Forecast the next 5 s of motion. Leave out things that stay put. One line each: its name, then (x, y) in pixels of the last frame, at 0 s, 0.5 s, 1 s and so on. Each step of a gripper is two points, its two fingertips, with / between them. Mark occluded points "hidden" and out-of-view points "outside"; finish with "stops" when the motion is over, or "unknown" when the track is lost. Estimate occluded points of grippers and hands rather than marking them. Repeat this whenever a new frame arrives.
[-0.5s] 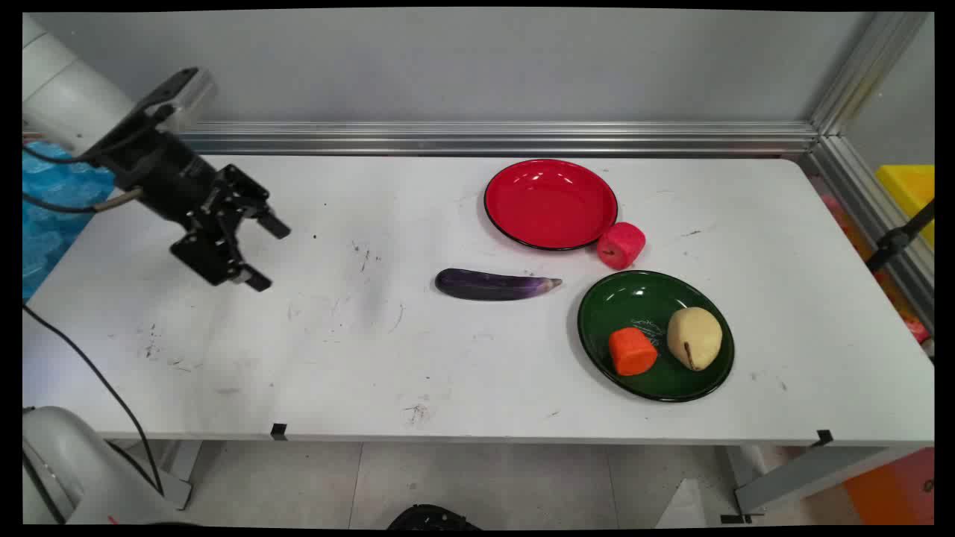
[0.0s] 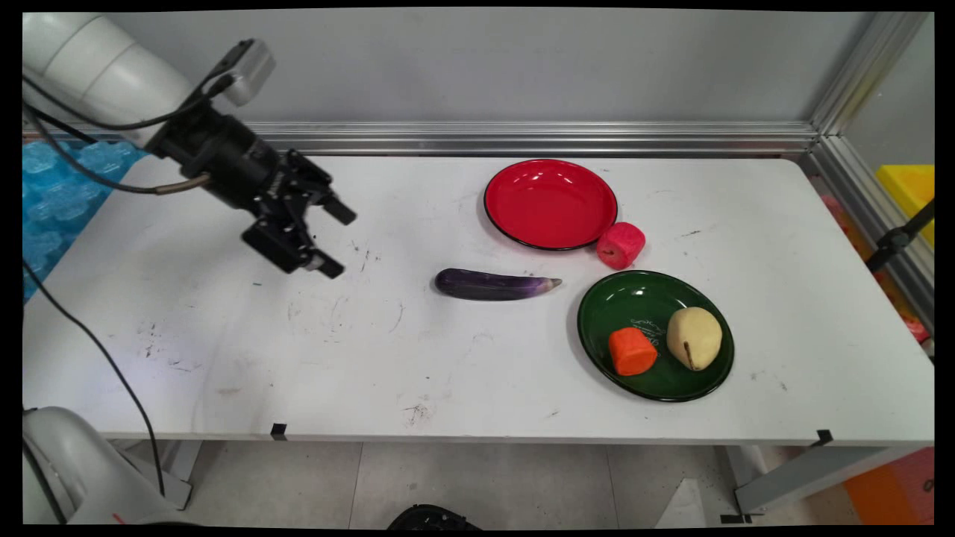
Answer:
orange carrot chunk: (633, 351) (633, 351) (633, 351) (633, 351) (633, 351) (633, 350) (633, 349) (633, 348) (633, 341) (625, 315) (590, 290)
robot gripper: (339, 272)/(352, 216) (415, 281)/(420, 225) (491, 290)/(488, 234) (559, 302)/(548, 247) (592, 328)/(578, 276) (624, 352)/(606, 303) (628, 356)/(616, 313) (632, 361)/(625, 322) (634, 356)/(630, 320) (626, 330)/(621, 295) (591, 304)/(586, 270)

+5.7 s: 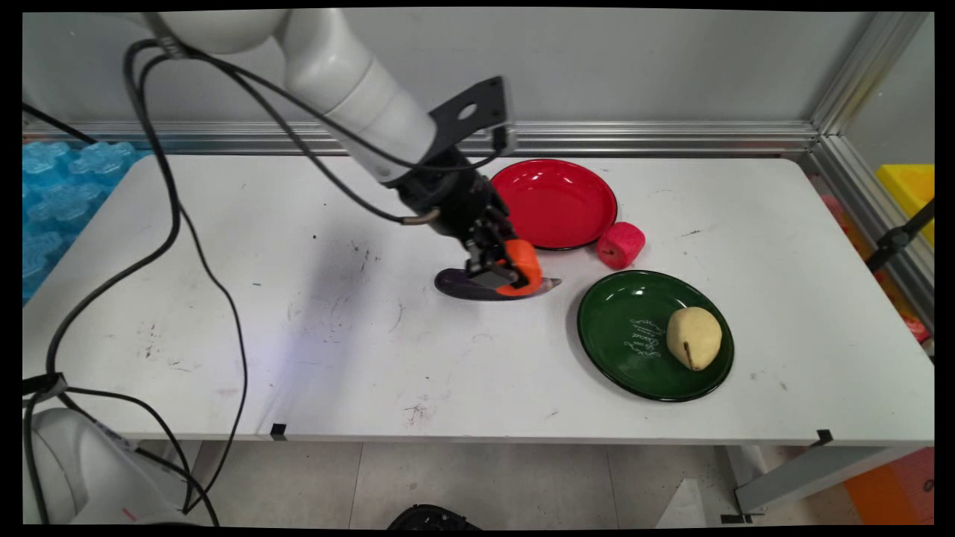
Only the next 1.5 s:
orange carrot chunk: (516, 268) (478, 293) (468, 318) (469, 327)
robot gripper: (519, 282)/(513, 249) (481, 307)/(477, 273) (470, 333)/(468, 297) (470, 342)/(469, 306)

